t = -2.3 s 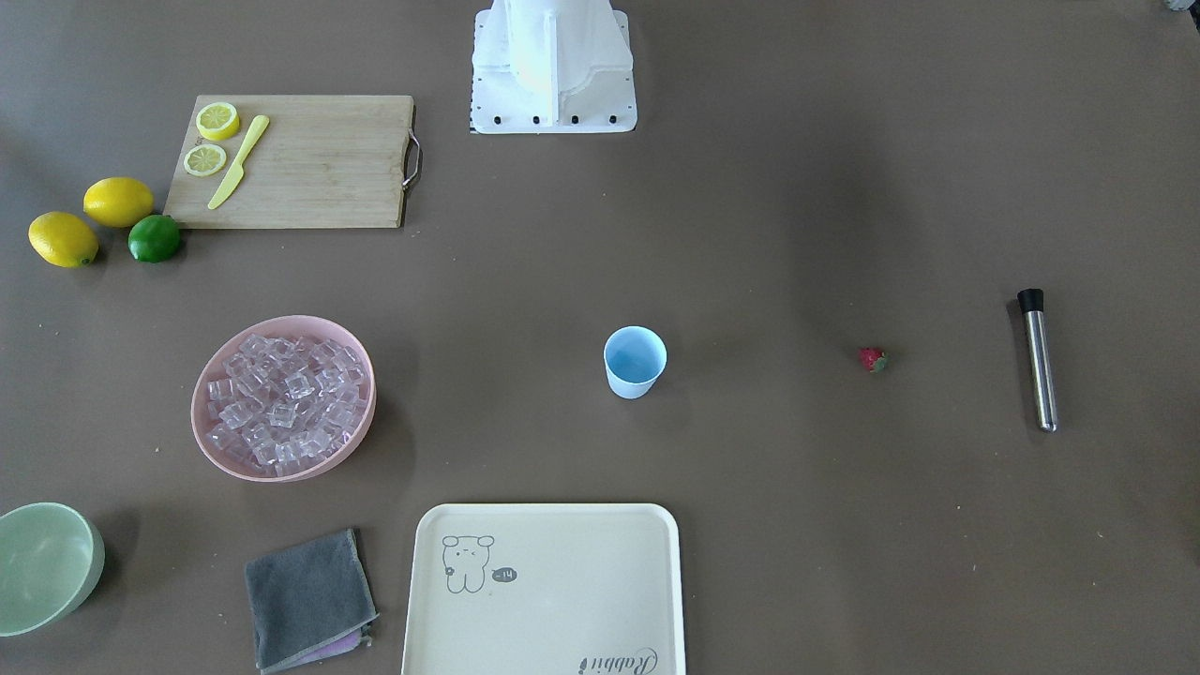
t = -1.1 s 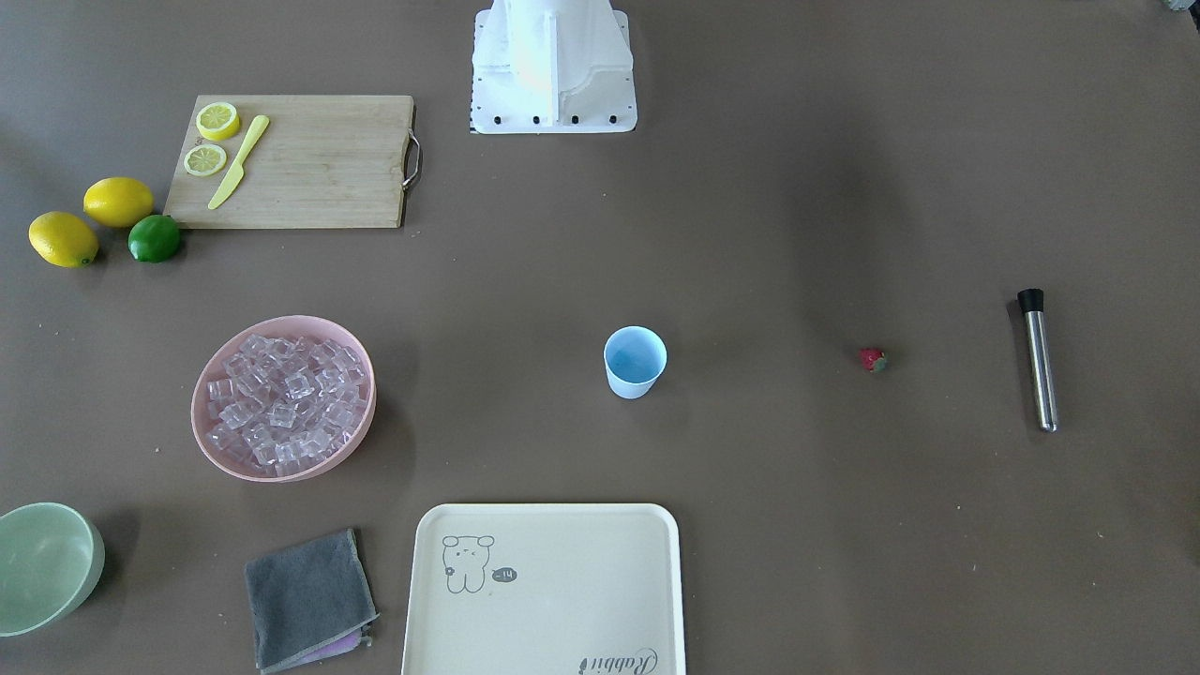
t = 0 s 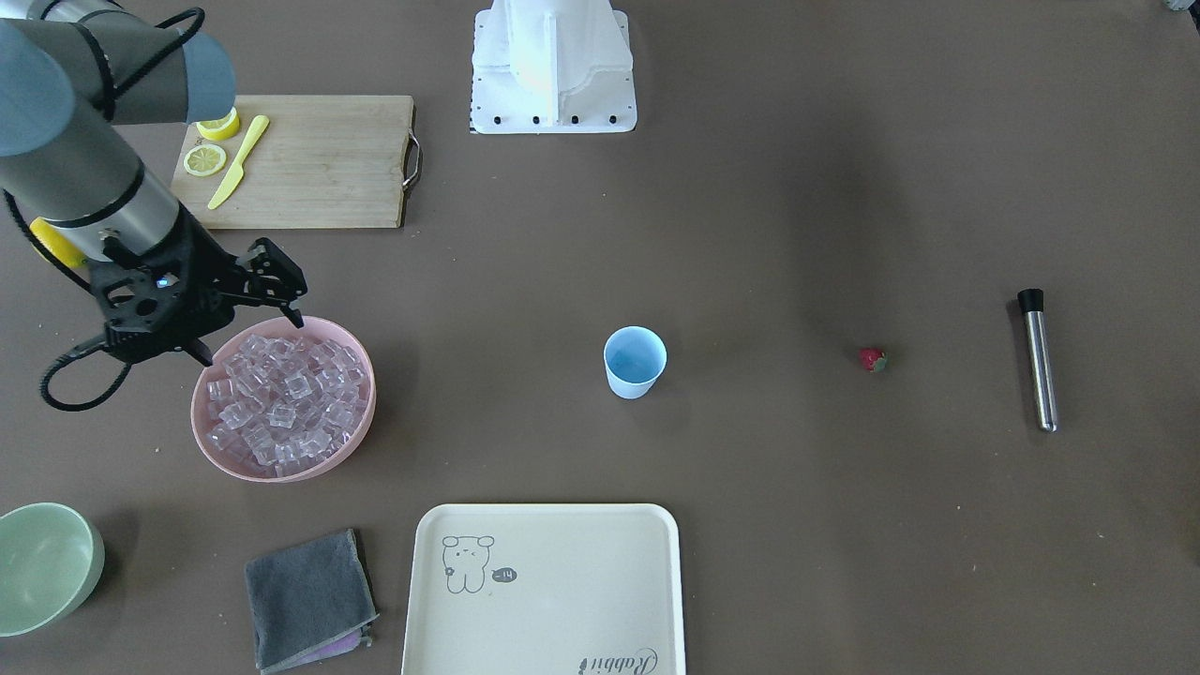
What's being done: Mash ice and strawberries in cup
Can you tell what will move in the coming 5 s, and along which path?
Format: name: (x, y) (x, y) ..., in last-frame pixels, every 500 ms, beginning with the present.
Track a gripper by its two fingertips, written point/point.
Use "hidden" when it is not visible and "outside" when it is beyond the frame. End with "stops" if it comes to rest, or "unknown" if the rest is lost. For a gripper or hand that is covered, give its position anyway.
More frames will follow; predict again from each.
clear ice cube: (300, 384) hidden hidden (300, 384) (300, 384) (300, 384) (298, 384) (295, 383) (292, 383) (282, 391) (403, 375)
robot's right gripper: (293, 322)/(210, 357) (340, 347)/(273, 375) (337, 388)/(272, 416) (325, 390)/(260, 419) (334, 376)/(269, 405) (331, 366)/(271, 392) (334, 368)/(289, 388) (329, 372)/(288, 389) (309, 382)/(288, 392) (299, 388)/(277, 397) (344, 378)/(319, 388)

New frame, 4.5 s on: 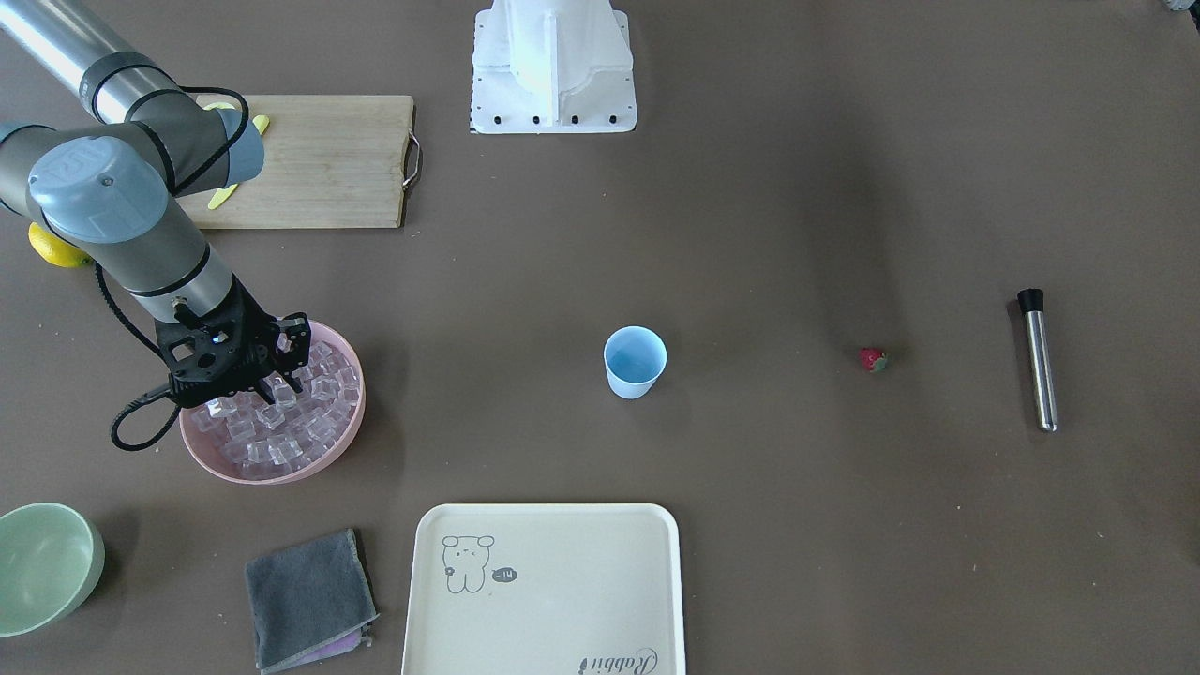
clear ice cube: (281, 392) (412, 374) (542, 355) (613, 347) (632, 348) (638, 353) (636, 360) stops
robot's right gripper: (298, 388)/(276, 398) (353, 376)/(328, 385) (538, 356)/(513, 363) (648, 346)/(625, 351) (647, 356)/(625, 361) (649, 348)/(625, 354) (652, 359)/(581, 378) (507, 413)/(426, 437) (304, 429)/(210, 439) (236, 412)/(143, 412) (250, 400)/(166, 392)

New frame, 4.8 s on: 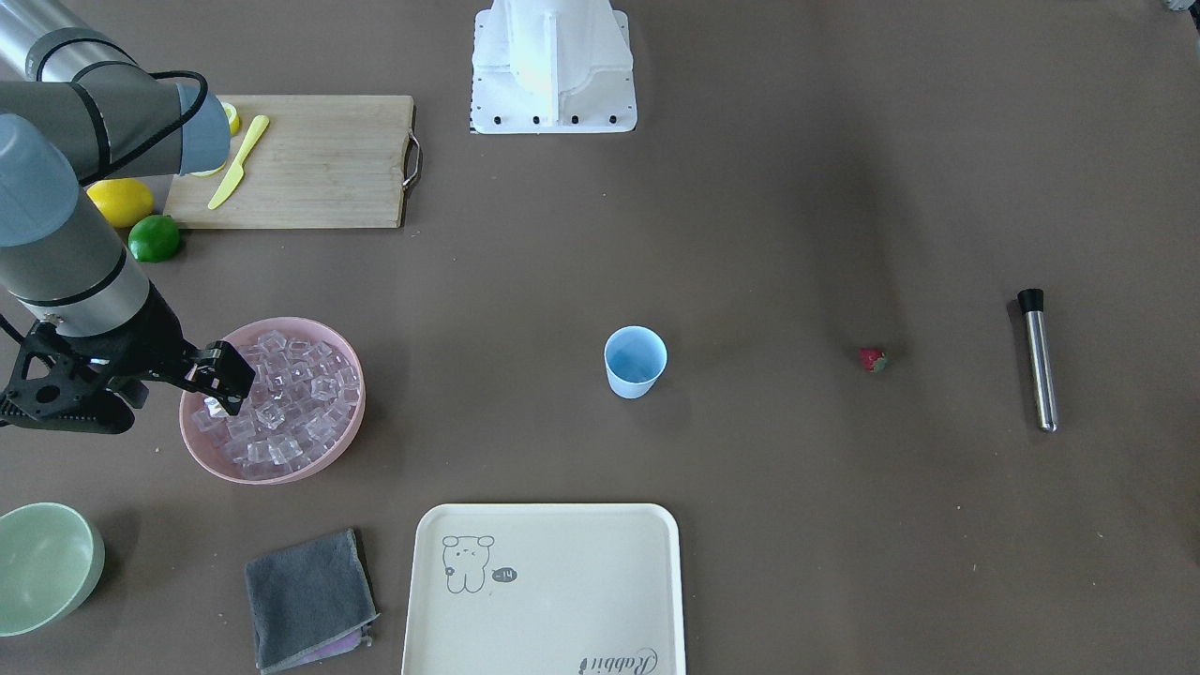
robot's right gripper: (233, 407)/(144, 402) (275, 392)/(193, 382) (273, 395)/(193, 384) (273, 401)/(193, 391) (276, 417)/(198, 408) (266, 406)/(188, 398) (271, 401)/(193, 394) (281, 396)/(204, 390) (280, 397)/(204, 391) (275, 402)/(200, 397) (272, 403)/(200, 399)

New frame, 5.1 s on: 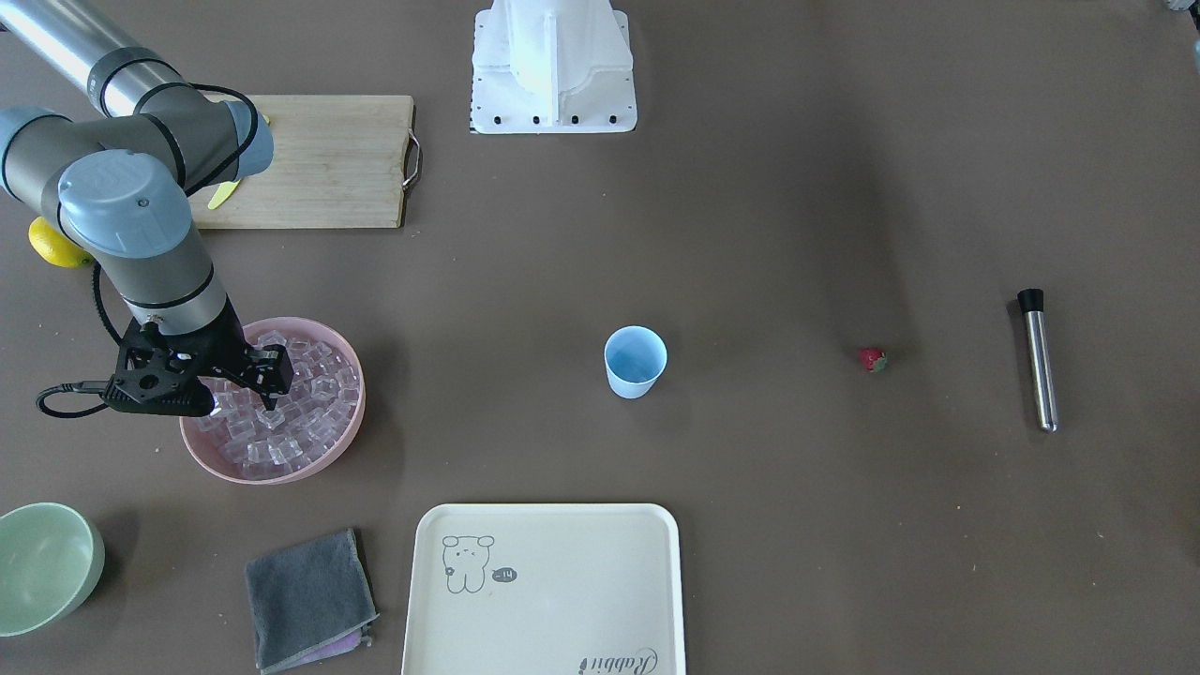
clear ice cube: (219, 405) (222, 407) (225, 410) (278, 398) (375, 375) (472, 351) (544, 340) (591, 342) (637, 344) (632, 359) (630, 364)
robot's right gripper: (272, 404)/(201, 399) (255, 406)/(218, 405) (244, 410)/(220, 409) (247, 408)/(227, 407) (280, 387)/(259, 387) (431, 350)/(411, 351) (608, 328)/(588, 328) (659, 320)/(641, 320) (645, 341)/(627, 341) (642, 348)/(623, 347) (660, 352)/(597, 353)

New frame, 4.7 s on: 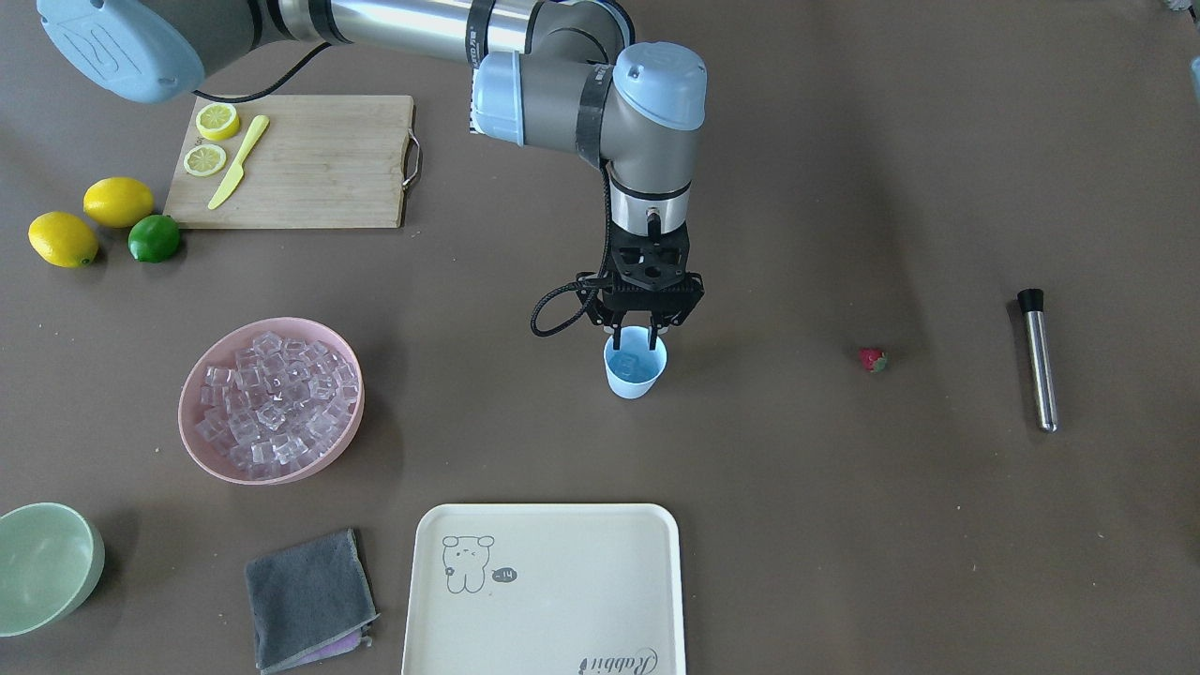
robot's left gripper: outside outside outside outside outside outside/(1194, 280) outside/(1188, 286) outside/(1183, 290) outside/(1181, 289) outside/(1178, 291) outside/(1172, 292)
robot's right gripper: (646, 348)/(621, 348) (647, 358)/(569, 363) (473, 348)/(390, 363) (370, 333)/(290, 349) (311, 352)/(232, 372) (300, 351)/(221, 370) (302, 348)/(224, 366) (314, 342)/(237, 358) (315, 339)/(240, 354) (309, 342)/(250, 354) (299, 346)/(259, 354)

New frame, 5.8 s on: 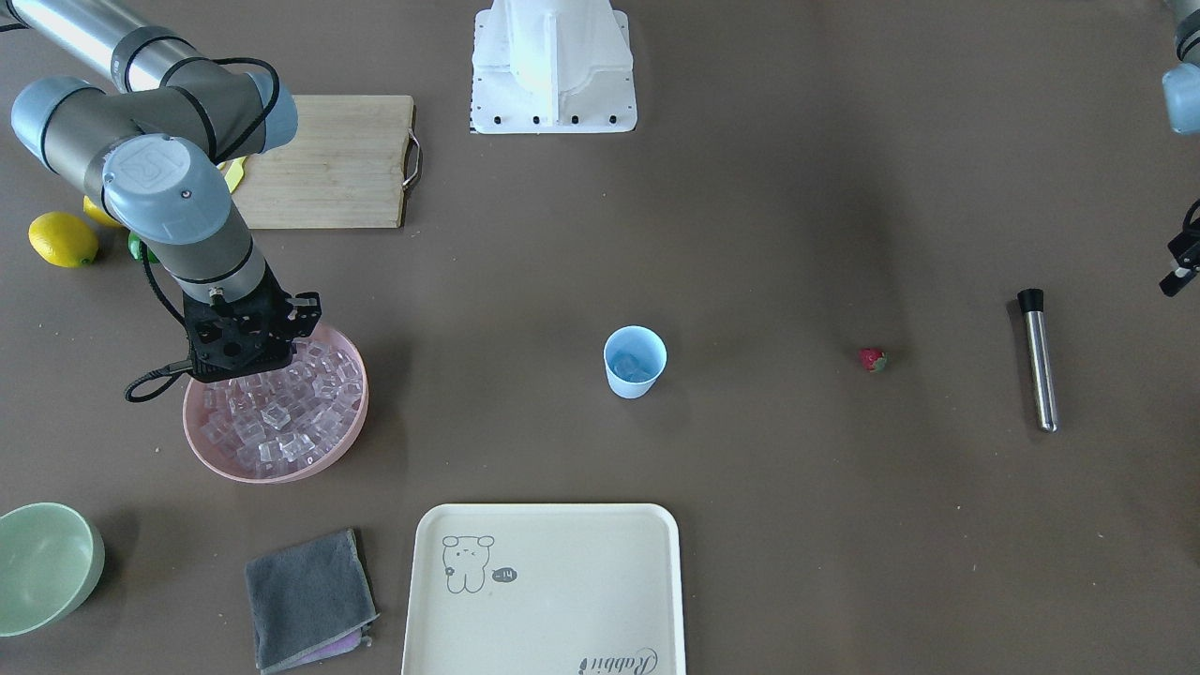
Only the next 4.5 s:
clear ice cube: hidden hidden hidden hidden (613, 351) (628, 346) (638, 348) (635, 356) stops
robot's left gripper: outside/(1168, 292) outside/(1167, 292) outside/(1167, 292) outside/(1165, 294) outside/(1155, 297) outside/(1149, 302) outside/(1144, 302) outside/(1142, 301) (1183, 334)/(1112, 313) (1056, 358)/(990, 338)
robot's right gripper: (292, 348)/(266, 353) (292, 348)/(267, 353) (301, 353)/(274, 358) (442, 358)/(413, 360) (595, 366)/(568, 365) (646, 353)/(621, 352) (652, 354)/(628, 354) (650, 359)/(625, 359) (654, 370)/(596, 373) (556, 360)/(468, 369)

